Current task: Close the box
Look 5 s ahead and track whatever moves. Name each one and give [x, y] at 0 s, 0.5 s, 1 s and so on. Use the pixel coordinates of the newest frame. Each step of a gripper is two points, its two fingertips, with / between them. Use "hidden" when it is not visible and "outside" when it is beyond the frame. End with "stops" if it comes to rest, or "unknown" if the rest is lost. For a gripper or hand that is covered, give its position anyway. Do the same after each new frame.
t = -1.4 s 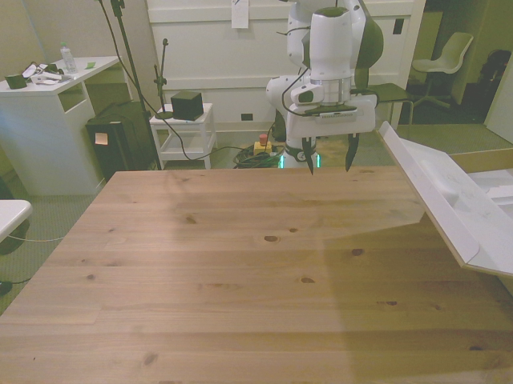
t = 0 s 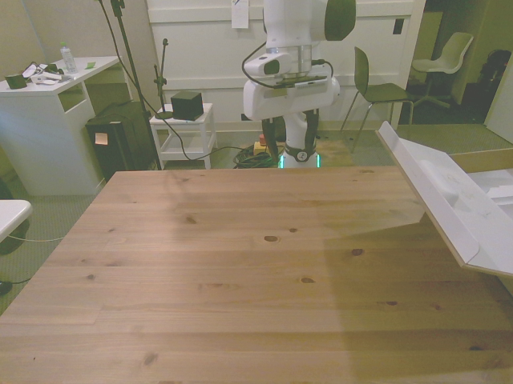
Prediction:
cardboard box with hinged lid: [468, 205] [468, 205] [468, 205] [468, 205] [469, 205] [472, 203] [479, 197] [481, 190] [483, 184] [484, 183] [485, 193]
gripper: [275, 158]/[304, 150] [289, 144]/[308, 136] [347, 160]/[355, 147] [358, 172]/[363, 156] [369, 181]/[371, 164] [392, 176]/[388, 160] [421, 145]/[411, 135] [458, 102]/[446, 98] [511, 91]/[494, 86] outside outside

